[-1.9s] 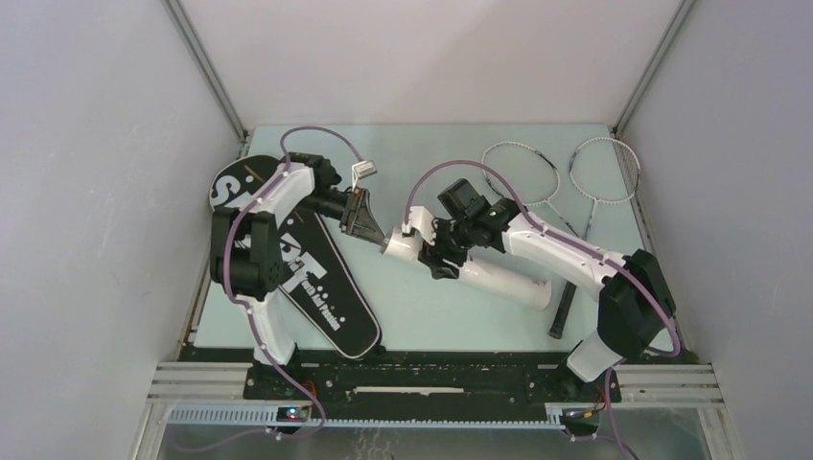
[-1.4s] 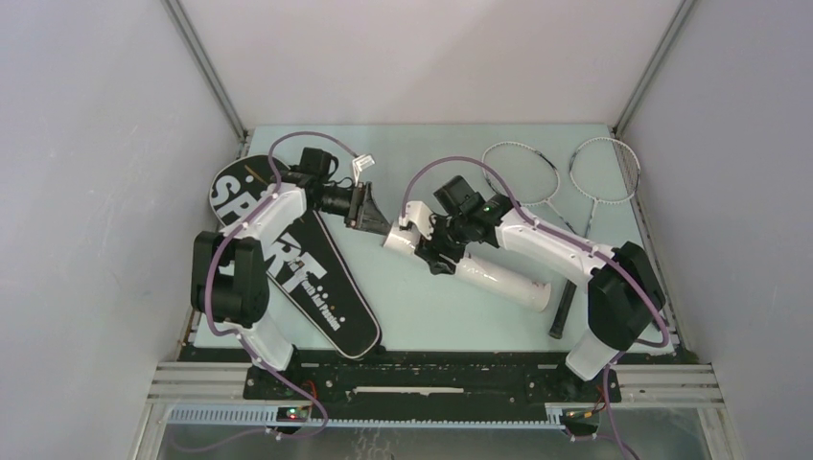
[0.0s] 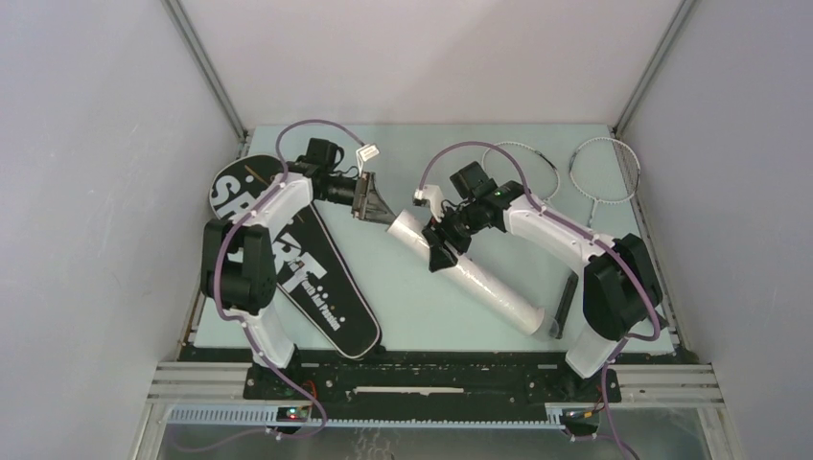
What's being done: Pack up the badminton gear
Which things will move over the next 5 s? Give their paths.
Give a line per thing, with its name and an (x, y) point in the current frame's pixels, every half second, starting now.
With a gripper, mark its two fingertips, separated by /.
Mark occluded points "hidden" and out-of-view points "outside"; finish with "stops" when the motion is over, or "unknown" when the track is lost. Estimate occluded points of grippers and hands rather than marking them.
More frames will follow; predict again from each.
white shuttlecock tube: (466, 273) (464, 261) (462, 258) (460, 255) (454, 264) (457, 263) (456, 264) (456, 264) (456, 263) (457, 261) (458, 257)
robot's left gripper: (398, 222)/(400, 224) (382, 215)/(387, 216) (381, 218)/(386, 218) (372, 213)/(378, 213) (336, 215)/(347, 218) (323, 205)/(341, 214) (326, 196)/(349, 214) (373, 210)/(385, 241) (408, 238)/(401, 271) (443, 235)/(429, 263) (435, 239)/(428, 261)
robot's right gripper: (431, 265)/(440, 250) (431, 254)/(438, 237) (428, 252)/(435, 235) (426, 253)/(433, 236) (421, 267)/(428, 249) (424, 272)/(432, 244) (465, 272)/(476, 241) (532, 305)/(551, 278) (538, 313)/(560, 294) (538, 312)/(559, 296) (531, 302)/(552, 290)

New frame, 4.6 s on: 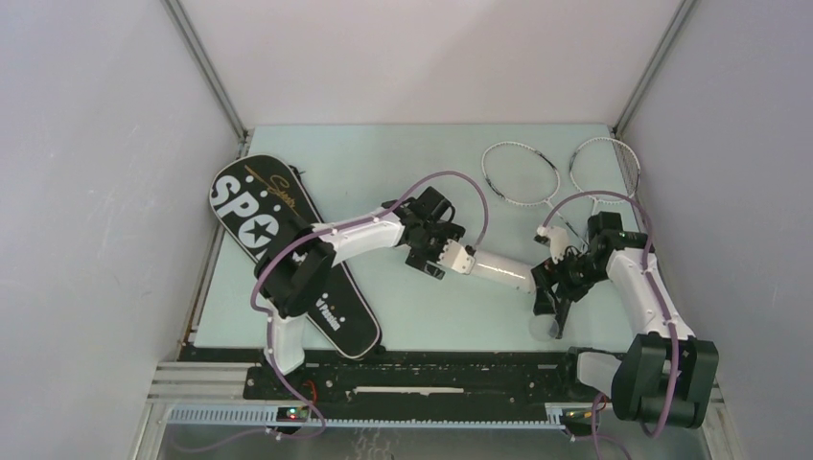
white shuttlecock tube: (457, 260) (459, 255) (460, 253) (460, 255) (463, 255) (465, 255) (465, 258) (469, 250) (463, 255) (462, 250) (462, 243)
robot's left gripper: (442, 239)/(430, 265) (434, 238)/(429, 261) (433, 240)/(431, 262) (433, 242)/(431, 264) (433, 246)/(433, 268) (437, 252)/(441, 273) (435, 255)/(439, 275) (435, 243)/(440, 264) (433, 253)/(437, 273) (434, 247)/(437, 268) (432, 240)/(435, 262)
robot's right gripper: (536, 311)/(556, 295) (532, 297)/(554, 286) (538, 283)/(564, 272) (526, 273)/(549, 268) (516, 256)/(531, 256) (521, 247)/(530, 252) (517, 244)/(521, 249) (526, 239)/(534, 242) (516, 241)/(519, 243) (514, 239)/(525, 233) (518, 233)/(532, 224)

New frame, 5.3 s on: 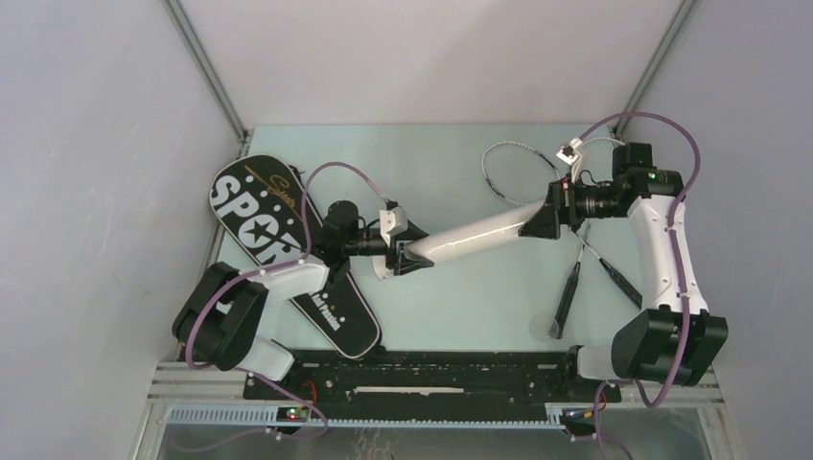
white shuttlecock tube: (462, 240) (465, 235) (466, 234) (467, 236) (467, 236) (467, 236) (451, 224) (426, 214) (418, 223) (418, 234) (415, 249)
robot's left gripper: (432, 240)/(434, 262) (432, 235)/(434, 257) (433, 235)/(434, 257) (433, 235)/(434, 257) (431, 238)/(433, 260) (432, 237)/(433, 259) (426, 233)/(428, 254) (387, 210)/(394, 231) (383, 221)/(387, 244) (385, 231)/(388, 254) (383, 241)/(384, 264)
robot's right gripper: (521, 231)/(534, 221) (532, 223)/(547, 211) (538, 217)/(556, 203) (533, 232)/(549, 216) (516, 240)/(528, 223) (534, 234)/(551, 218) (567, 229)/(592, 213) (539, 313)/(557, 289) (535, 330)/(549, 306) (538, 337)/(550, 316) (537, 335)/(547, 320)

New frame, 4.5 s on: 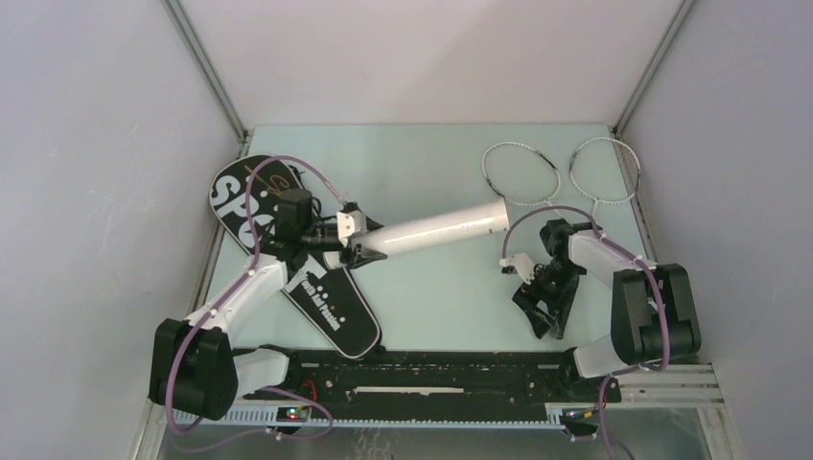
white shuttlecock tube: (418, 235) (414, 250) (410, 257) (408, 260) (408, 259) (408, 258) (405, 264) (405, 264) (408, 259) (412, 250) (419, 243)
clear plastic tube lid: (542, 327) (542, 327) (539, 329) (539, 314) (543, 280) (539, 268) (539, 267) (539, 270) (534, 251) (526, 222) (515, 212)
robot's left gripper: (385, 231)/(388, 254) (382, 243)/(383, 267) (379, 251)/(378, 275) (379, 251)/(378, 275) (379, 252)/(379, 275) (378, 249)/(378, 273) (375, 255)/(375, 278) (375, 255)/(375, 279) (375, 255)/(375, 279) (380, 244)/(383, 268) (385, 238)/(388, 262)
robot's right gripper: (538, 336)/(550, 316) (536, 335)/(546, 321) (530, 329)/(535, 324) (532, 320)/(532, 320) (539, 259)/(539, 259) (542, 254)/(542, 254) (522, 269)/(534, 260) (525, 277)/(533, 271) (527, 274)/(527, 274) (526, 213)/(526, 213) (517, 211)/(517, 211)

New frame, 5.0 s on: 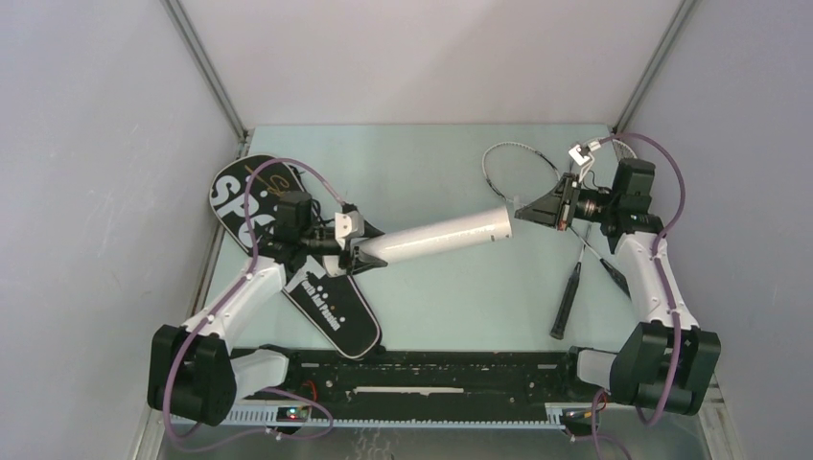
clear plastic tube lid: (514, 212) (514, 231) (515, 233) (516, 234) (517, 235) (517, 235) (516, 236) (514, 238) stops
robot's right gripper: (517, 212)/(517, 212) (516, 224)/(516, 224) (517, 229)/(517, 229) (516, 233)/(516, 233) (517, 235)/(517, 235) (519, 235)/(519, 235) (518, 237)/(518, 237) (515, 239)/(515, 239) (514, 241)/(514, 241) (511, 244)/(511, 243) (507, 247)/(506, 245)

